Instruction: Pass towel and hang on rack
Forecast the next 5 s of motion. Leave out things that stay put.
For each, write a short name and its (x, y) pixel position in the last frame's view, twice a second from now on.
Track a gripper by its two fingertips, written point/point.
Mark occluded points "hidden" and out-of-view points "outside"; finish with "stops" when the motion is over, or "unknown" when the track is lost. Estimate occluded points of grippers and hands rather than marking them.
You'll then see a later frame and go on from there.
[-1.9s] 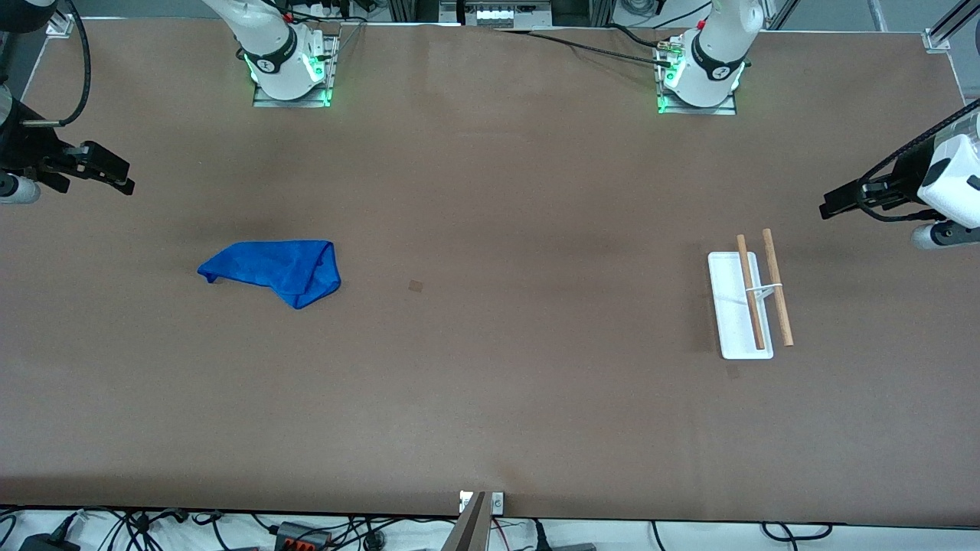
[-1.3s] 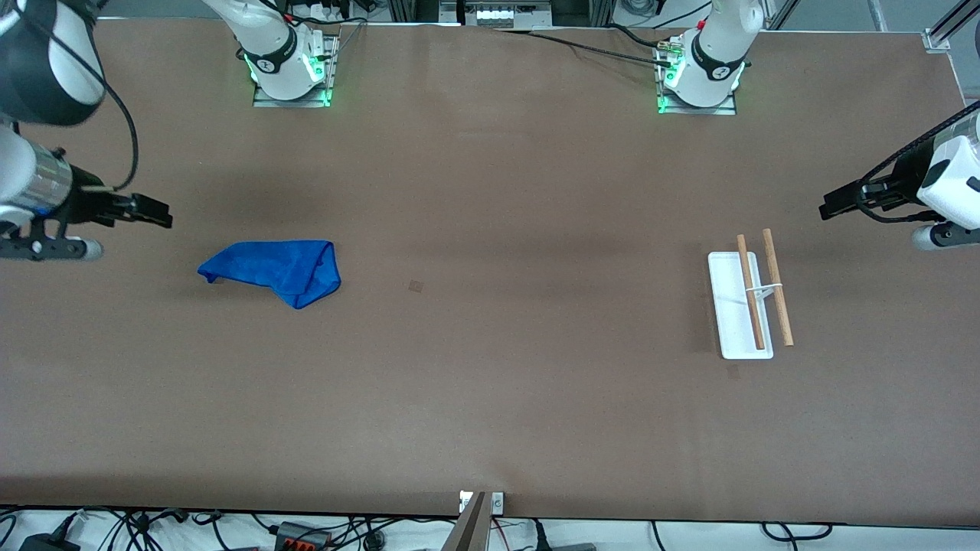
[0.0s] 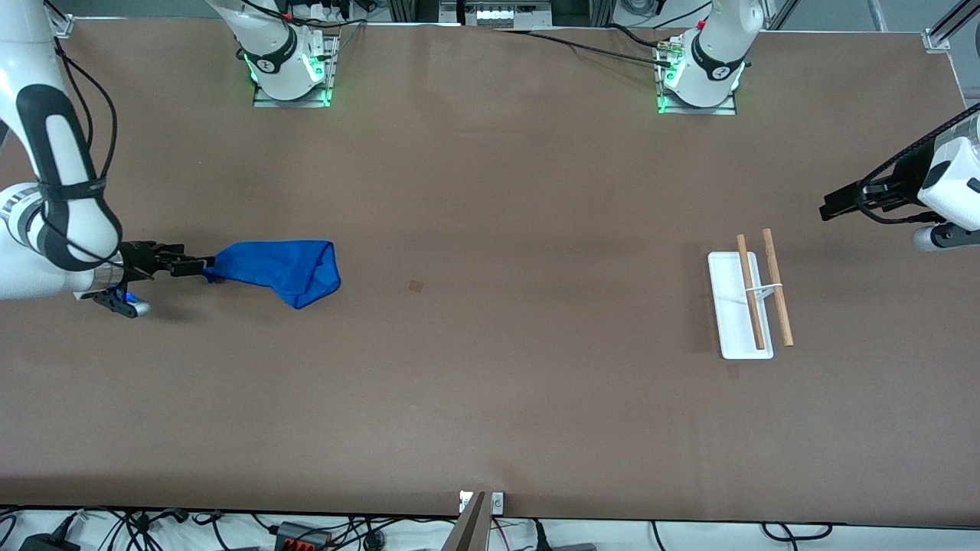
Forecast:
blue towel: (280, 269) (280, 269) (280, 269) (281, 269) (279, 269) (272, 286) (278, 304) (373, 259) (437, 233) (490, 215) (505, 209)
robot's left gripper: (825, 212)/(881, 203) (827, 212)/(883, 203) (828, 212)/(884, 203) (828, 213)/(884, 203) (828, 213)/(884, 203) (828, 213)/(884, 203) (828, 213)/(884, 203) (815, 208)/(870, 200) (735, 203)/(778, 216) (669, 202)/(678, 246) (572, 185)/(571, 236)
robot's right gripper: (182, 249)/(211, 260) (197, 258)/(217, 274) (202, 260)/(216, 272) (208, 262)/(217, 269) (214, 267)/(215, 267) (180, 273)/(181, 273) (248, 269)/(249, 269) (358, 216)/(358, 216) (451, 170)/(451, 170) (498, 153)/(499, 152) (503, 147)/(504, 146)

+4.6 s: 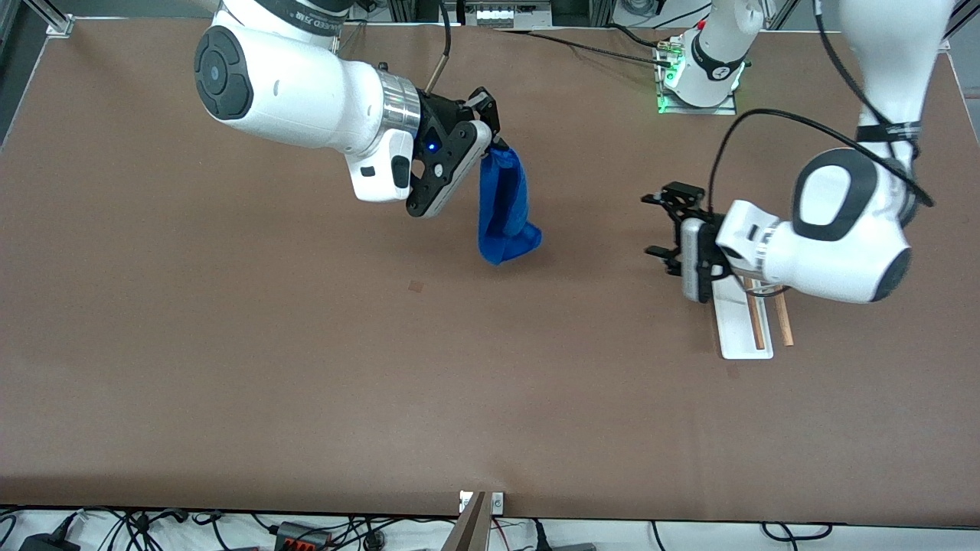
blue towel: (505, 210) (504, 209) (503, 208) (502, 204) (501, 190) (505, 186) (531, 193) (612, 208) (694, 223) (704, 249) (714, 275)
robot's left gripper: (641, 195)/(643, 242) (552, 182)/(551, 232) (528, 174)/(528, 223) (508, 169)/(508, 216) (503, 177)/(503, 203) (504, 190)/(504, 192) (537, 196)/(537, 199) (623, 180)/(624, 183) (708, 178)/(709, 180) (751, 190)/(753, 191) (744, 218)/(747, 219)
robot's right gripper: (502, 149)/(503, 148) (503, 147)/(504, 146) (505, 146)/(506, 145) (509, 144)/(510, 143) (511, 145)/(511, 144) (511, 145)/(512, 144) (500, 160)/(520, 131) (492, 180)/(529, 127) (484, 196)/(524, 145) (370, 285)/(418, 252) (287, 302)/(335, 285)

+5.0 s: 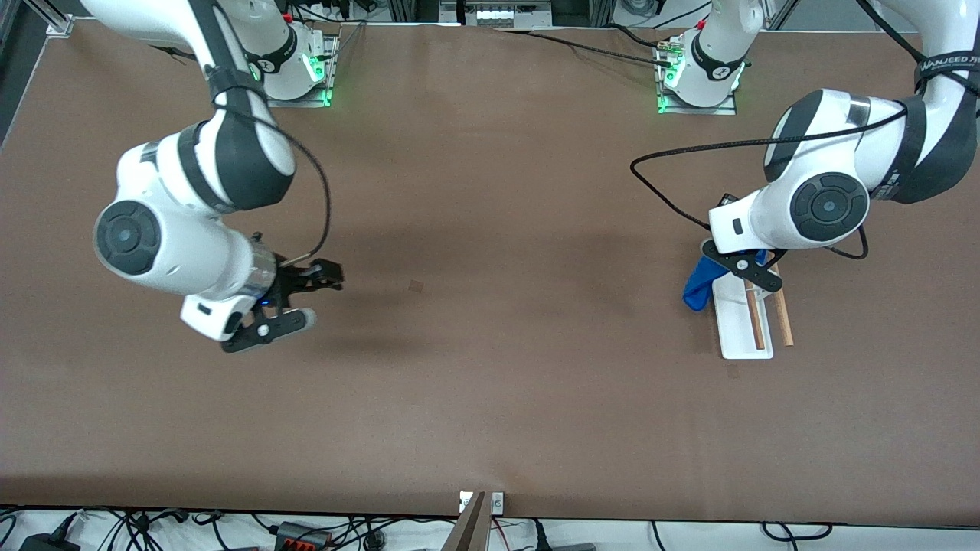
blue towel: (714, 275) (727, 295) (743, 303) (758, 300) (757, 294) (756, 291) (756, 289) (758, 288) stops
robot's left gripper: (744, 218)/(747, 219) (766, 247)/(769, 249) (782, 264)/(784, 266) (799, 261)/(801, 263) (796, 251)/(798, 253) (788, 251)/(790, 253) (780, 247)/(796, 259) (787, 247)/(806, 261) (794, 244)/(815, 260) (791, 233)/(826, 258) (788, 231)/(827, 260)
robot's right gripper: (287, 302)/(335, 285) (218, 287)/(270, 281) (107, 276)/(164, 279) (38, 252)/(99, 257) (46, 235)/(108, 239) (61, 214)/(121, 217) (65, 216)/(124, 219) (61, 217)/(121, 220) (54, 218)/(115, 221) stops

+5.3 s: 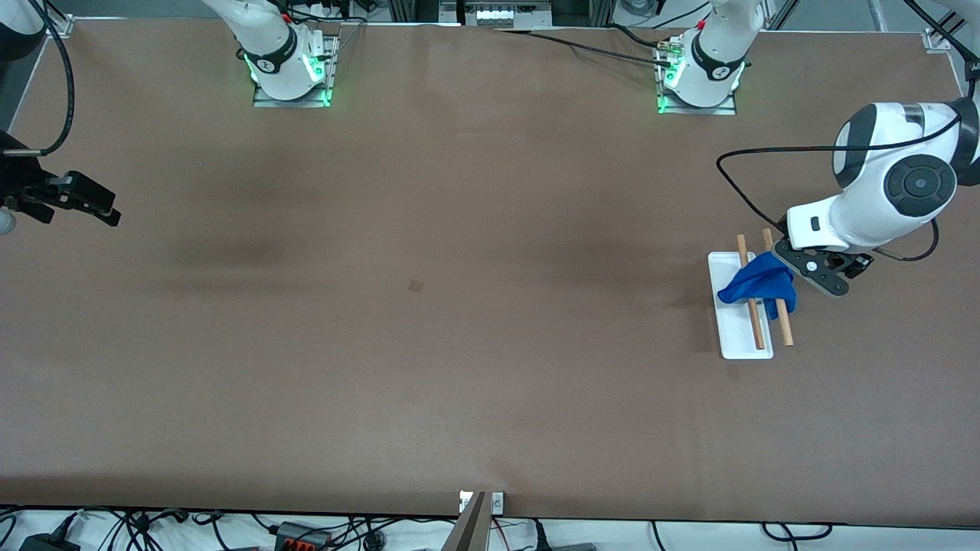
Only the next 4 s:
robot's left gripper: (789, 232)/(829, 261) (797, 229)/(841, 258) (806, 217)/(854, 242) (797, 212)/(854, 226) (814, 210)/(872, 212) (817, 208)/(875, 207) (816, 207)/(874, 206) (816, 202)/(875, 202) (814, 198)/(873, 198)

